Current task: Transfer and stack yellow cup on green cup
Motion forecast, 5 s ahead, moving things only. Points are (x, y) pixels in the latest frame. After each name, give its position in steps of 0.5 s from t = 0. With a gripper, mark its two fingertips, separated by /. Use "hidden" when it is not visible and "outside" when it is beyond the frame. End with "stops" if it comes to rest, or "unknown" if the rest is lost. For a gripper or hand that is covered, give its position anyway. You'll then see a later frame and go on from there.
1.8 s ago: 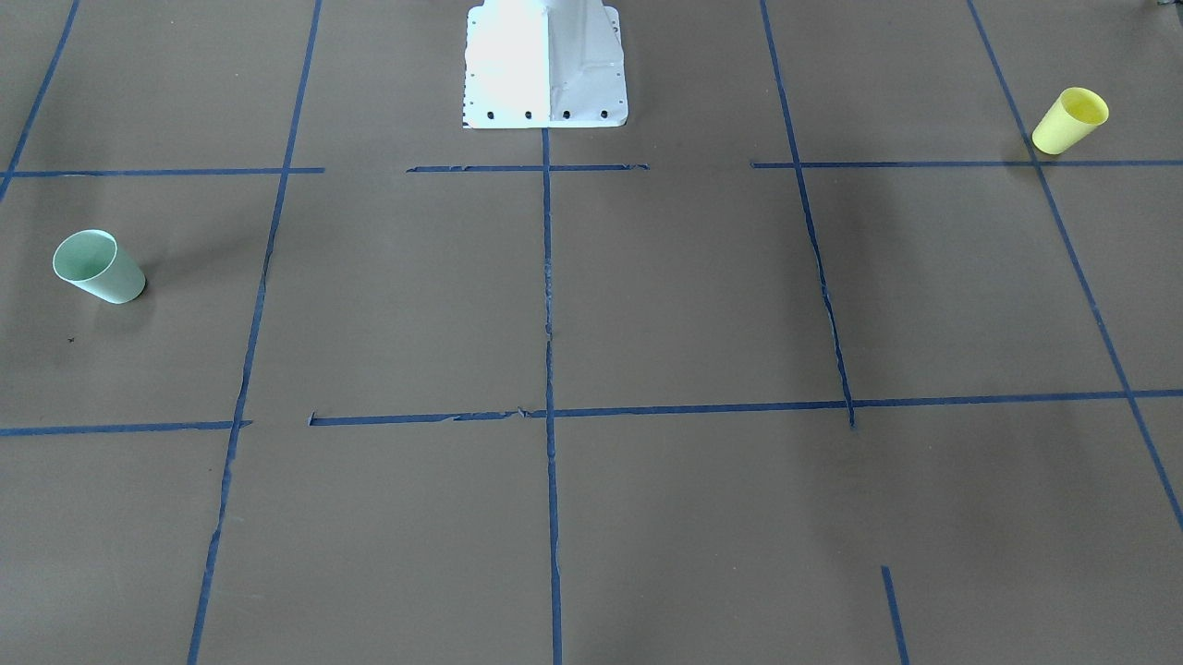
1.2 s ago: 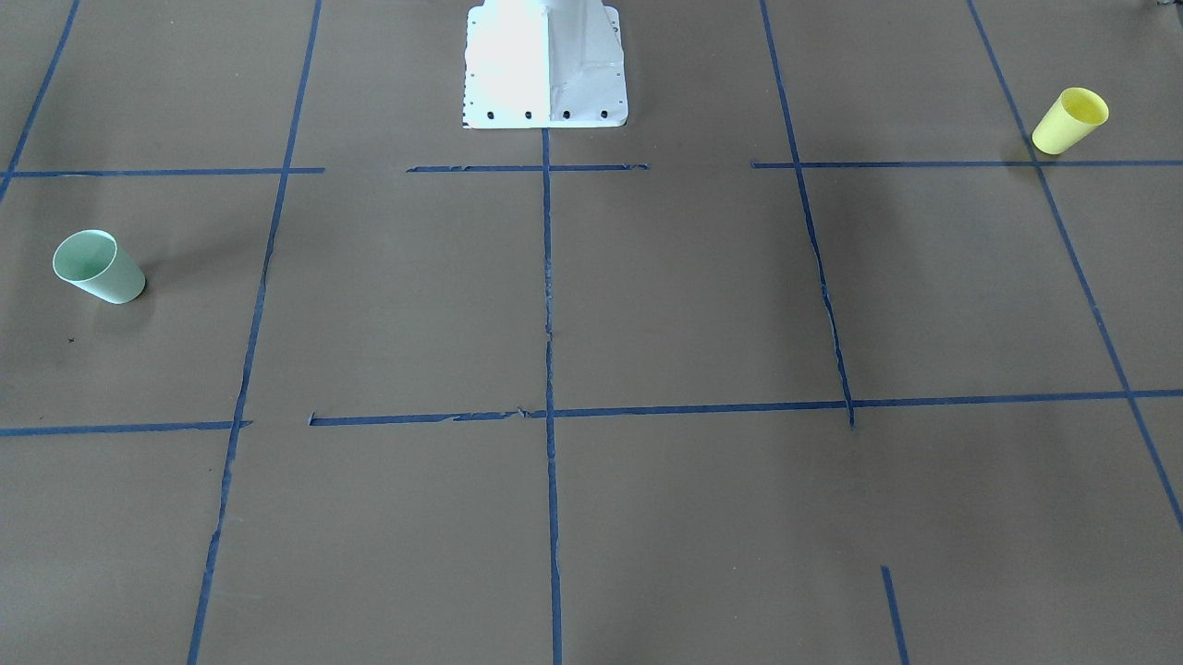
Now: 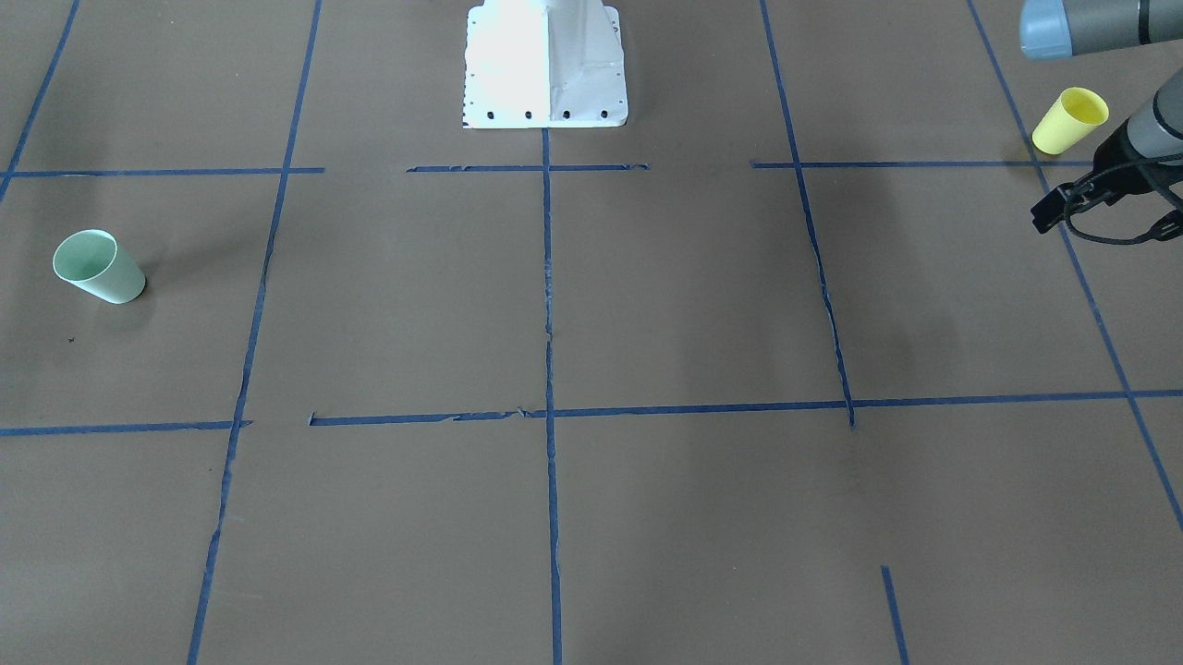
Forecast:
yellow cup: (1068, 120) hidden hidden (1068, 120) (1068, 120) (1068, 120) (1068, 120) (1068, 120) (1079, 116) (1109, 103) (1136, 172)
robot's left gripper: (1107, 200)/(1045, 226) (1096, 181)/(1054, 229) (1065, 157)/(1052, 215) (1060, 110)/(1074, 165) (1041, 98)/(1071, 143) (1035, 108)/(1068, 149) (1044, 101)/(1078, 142) (1055, 102)/(1088, 142) (1068, 102)/(1098, 138) (1110, 88)/(1132, 119) (1170, 125)/(1181, 163)

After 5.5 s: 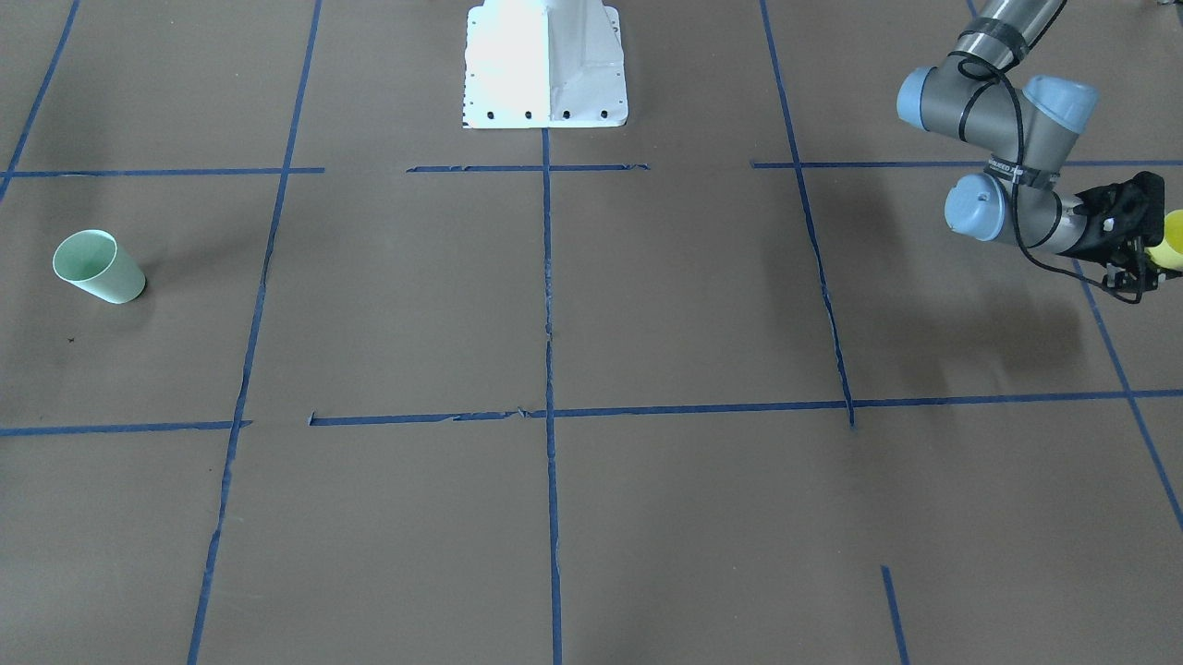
yellow cup: (1163, 240) (1110, 329) (961, 338) (764, 307) (606, 267) (547, 226) (531, 215) (514, 205) (511, 198) (508, 193) (505, 191)
robot's left gripper: (1180, 230)/(1179, 274) (1099, 364)/(1073, 404) (943, 427)/(890, 445) (735, 375)/(682, 369) (621, 309)/(576, 287) (552, 272)/(510, 243) (538, 266)/(500, 238) (530, 258)/(492, 230) (529, 250)/(491, 224) (523, 244)/(484, 217) (519, 241)/(480, 215)
robot's right gripper: outside outside outside (24, 252)/outside (148, 275)/(72, 312) (364, 277)/(293, 304) (464, 245)/(394, 266) (497, 220)/(427, 234) (503, 210)/(436, 221) (506, 216)/(448, 225) (500, 217)/(467, 223)

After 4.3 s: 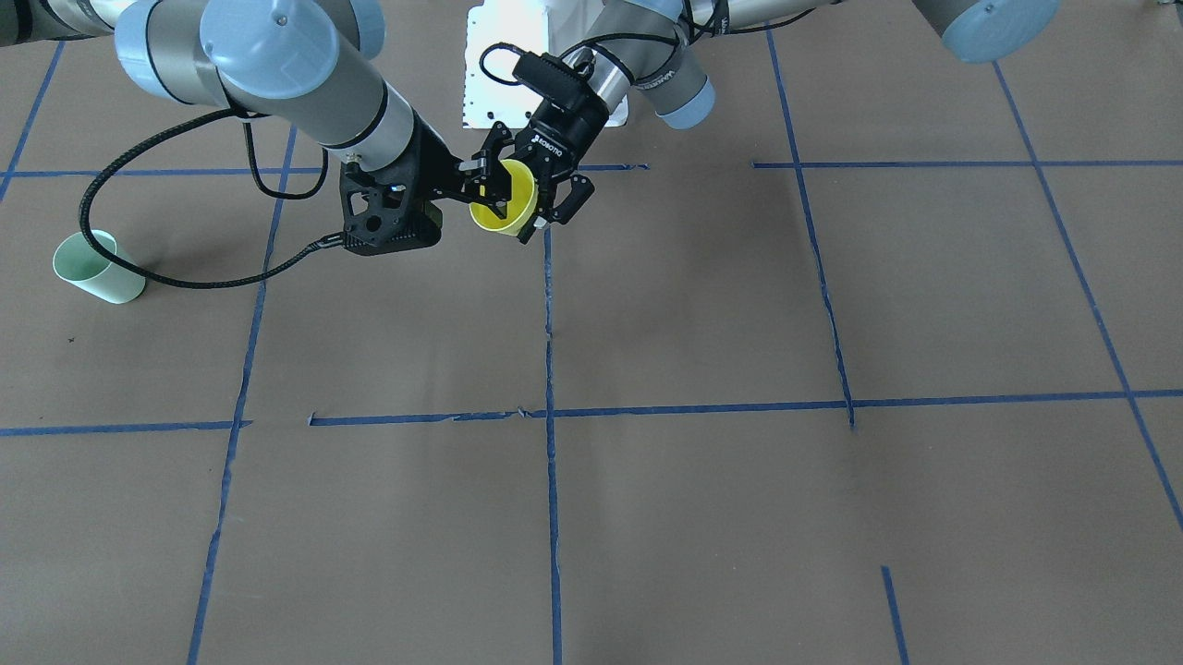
yellow cup: (508, 194) (506, 192) (503, 189) (501, 187) (495, 193) (446, 209) (309, 242) (171, 275) (85, 263) (50, 242) (66, 249)
robot's left gripper: (525, 245)/(487, 219) (519, 242)/(481, 215) (518, 241)/(479, 214) (516, 237)/(474, 208) (528, 238)/(473, 202) (528, 238)/(473, 202) (527, 237)/(472, 201) stops
robot's right gripper: (504, 214)/(443, 223) (507, 216)/(456, 224) (493, 217)/(476, 219) (490, 216)/(476, 219) (473, 214)/(469, 215) (461, 221)/(458, 221) (373, 268)/(370, 268) (167, 290)/(164, 289) (33, 255)/(30, 254) (10, 232)/(8, 232) (27, 235)/(25, 234)

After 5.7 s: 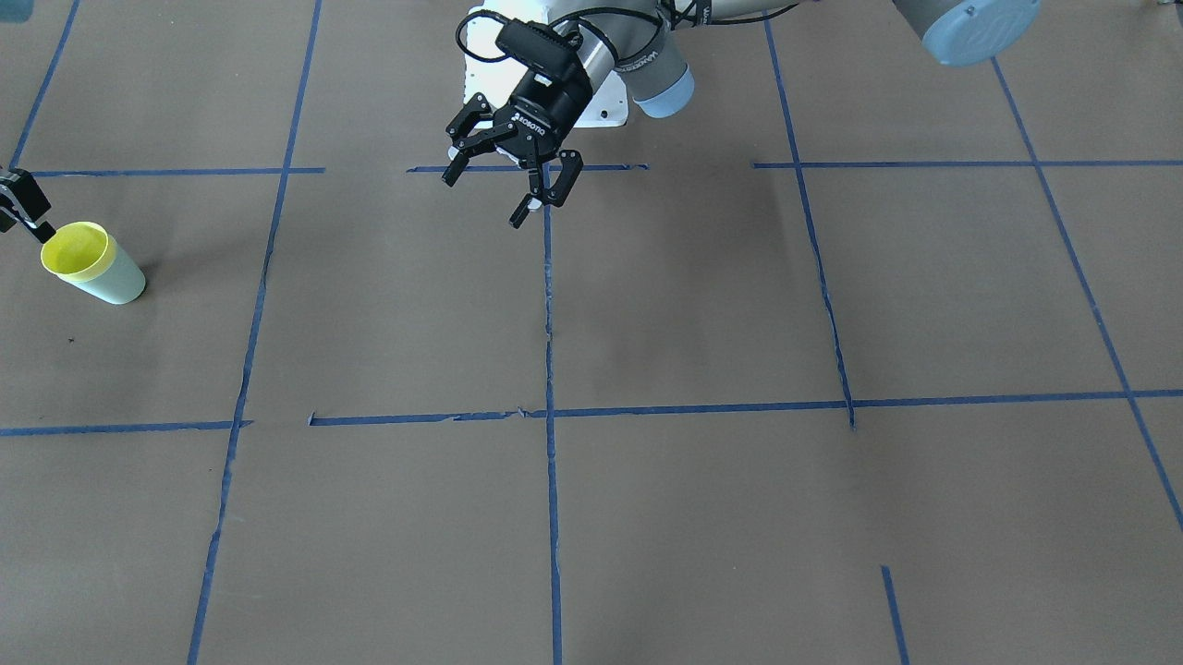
robot's left gripper: (517, 229)/(458, 192) (534, 232)/(468, 197) (599, 285)/(530, 257) (729, 316)/(654, 297) (928, 301)/(850, 286) outside/(1104, 256) outside outside outside outside outside
robot's right gripper: (48, 240)/(15, 231) (60, 245)/outside (24, 250)/outside outside outside outside outside outside outside outside outside

